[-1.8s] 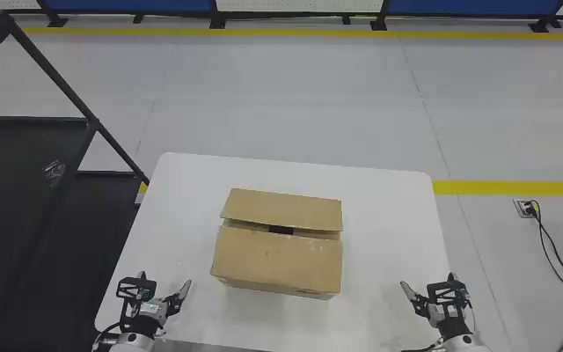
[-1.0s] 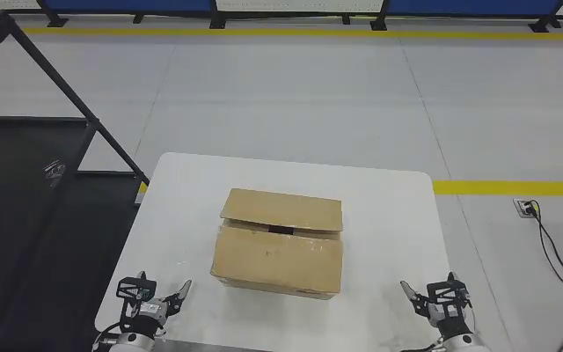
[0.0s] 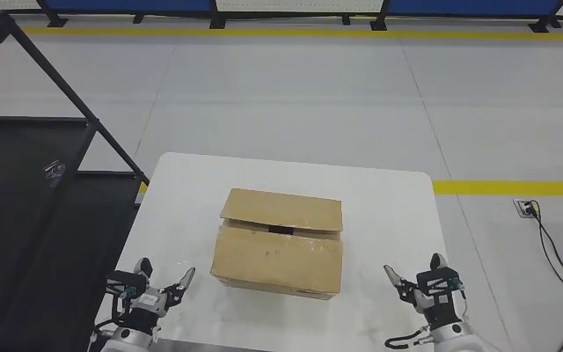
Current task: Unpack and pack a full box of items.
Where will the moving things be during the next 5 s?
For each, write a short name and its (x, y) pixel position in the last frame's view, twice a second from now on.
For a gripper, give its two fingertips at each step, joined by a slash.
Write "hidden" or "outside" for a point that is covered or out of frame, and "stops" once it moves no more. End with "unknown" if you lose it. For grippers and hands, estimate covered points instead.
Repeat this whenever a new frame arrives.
brown cardboard box: (278, 244) (278, 244) (278, 244) (278, 242) (278, 237) stops
robot's left gripper: (140, 260)/(194, 270) (155, 263)/(204, 288) (170, 264)/(216, 292) (178, 256)/(224, 282) (180, 247)/(227, 270) (183, 239)/(229, 262) (160, 246)/(208, 268) (152, 234)/(198, 254) (150, 228)/(194, 247) (156, 222)/(195, 241) (158, 219)/(196, 239)
robot's right gripper: (381, 269)/(437, 255) (358, 311)/(401, 268) (335, 326)/(371, 276) (323, 304)/(364, 262) (321, 289)/(363, 250) (322, 278)/(364, 241) (325, 290)/(364, 246) (333, 255)/(358, 220) (339, 243)/(360, 216) (339, 237)/(341, 223) (354, 261)/(334, 237)

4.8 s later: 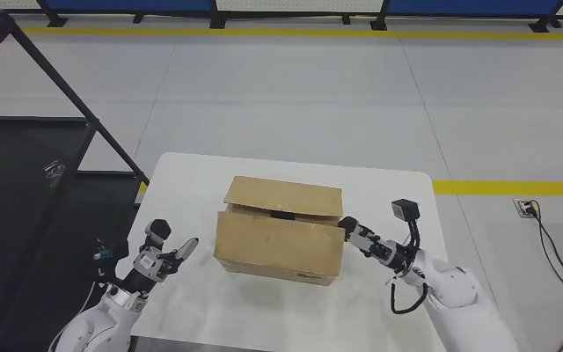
brown cardboard box: (279, 231) (277, 242) (276, 248) (276, 248) (276, 248) (276, 246) (277, 241) stops
robot's left gripper: (159, 220)/(197, 240) (168, 220)/(205, 247) (191, 251)/(221, 293) (197, 253)/(228, 293) (197, 253)/(228, 293) (197, 254)/(228, 294) (198, 256)/(229, 296) (203, 256)/(233, 296) (202, 262)/(233, 302) (208, 266)/(238, 307) (210, 266)/(239, 308)
robot's right gripper: (351, 238)/(339, 223) (332, 321)/(319, 273) (328, 350)/(316, 293) (344, 229)/(319, 227) (326, 223)/(312, 236) (335, 181)/(319, 203) (329, 154)/(318, 174) (329, 146)/(318, 169) (316, 126)/(316, 156) (313, 128)/(315, 163) (310, 134)/(316, 169)

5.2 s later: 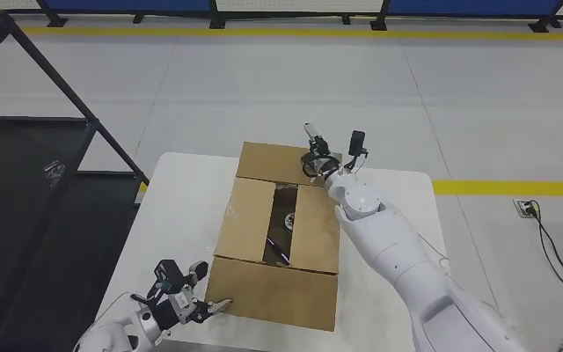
robot's left gripper: (202, 260)/(232, 302) (132, 260)/(171, 275) (141, 252)/(185, 264) (167, 233)/(208, 255) (182, 221)/(219, 247) (175, 214)/(214, 236) (163, 216)/(202, 240) (143, 222)/(188, 243) (127, 232)/(173, 254) (148, 235)/(191, 268) (173, 230)/(216, 265)
robot's right gripper: (308, 122)/(308, 155) (292, 125)/(288, 152) (264, 164)/(275, 186) (277, 170)/(275, 188) (298, 180)/(285, 192) (302, 181)/(289, 193) (302, 177)/(289, 190) (269, 184)/(279, 204) (251, 189)/(273, 208) (250, 174)/(259, 199) (236, 145)/(236, 179)

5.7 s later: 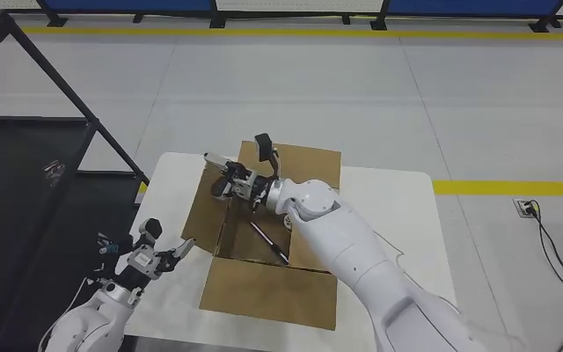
robot's left gripper: (151, 220)/(195, 240) (130, 226)/(174, 240) (127, 229)/(170, 240) (129, 232)/(171, 243) (129, 224)/(171, 240) (151, 215)/(196, 255) (253, 230)/(284, 279) (258, 232)/(287, 274) (280, 230)/(307, 239) (295, 233)/(320, 239) (307, 224)/(328, 236)
robot's right gripper: (208, 153)/(216, 186) (213, 152)/(220, 186) (231, 154)/(233, 182) (242, 161)/(241, 183) (245, 160)/(242, 182) (293, 178)/(274, 185) (349, 219)/(322, 206) (348, 218)/(320, 204) (386, 248)/(350, 217) (401, 257)/(362, 223) (436, 258)/(387, 216)

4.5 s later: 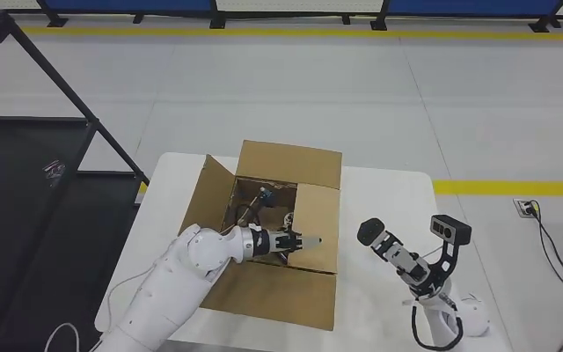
silver metal cylindrical part: (294, 222) (294, 222) (294, 222) (294, 222) (294, 222) (294, 222) (294, 222) (294, 222) (294, 222) (292, 222) (272, 214)
robot's left gripper: (295, 233)/(320, 239) (307, 224)/(328, 236) (338, 222)/(363, 242) (350, 232)/(382, 248) (355, 223)/(385, 240) (279, 191)/(294, 219) (155, 226)/(146, 252) (157, 231)/(146, 258) (150, 226)/(133, 249) stops
robot's right gripper: (401, 257)/(362, 223) (436, 258)/(387, 216) (491, 273)/(433, 227) (493, 275)/(439, 233) (495, 269)/(444, 231) (382, 252)/(377, 210) (266, 238)/(302, 210) (265, 239)/(302, 211) (274, 233)/(313, 212) (275, 231)/(305, 216) (262, 218)/(277, 208)

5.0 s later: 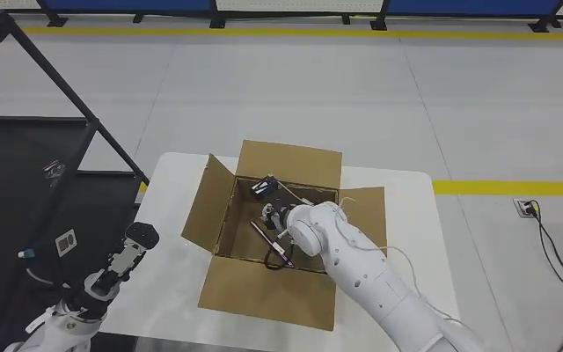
silver metal cylindrical part: (272, 214) (359, 209) (390, 217) (408, 221) stops
robot's left gripper: (150, 226)/(133, 249) (150, 226)/(133, 249) (150, 226)/(133, 249) (150, 226)/(133, 249) (150, 226)/(133, 249) (145, 225)/(128, 248) (121, 226)/(93, 247) stops
robot's right gripper: (262, 218)/(277, 208) (346, 207)/(367, 204) (396, 212)/(414, 217) (400, 215)/(419, 221) (394, 196)/(440, 212) (319, 181)/(384, 168) (248, 226)/(287, 187) (250, 249)/(283, 215) (255, 250)/(274, 233) (261, 244)/(274, 235) (270, 243)/(271, 242)

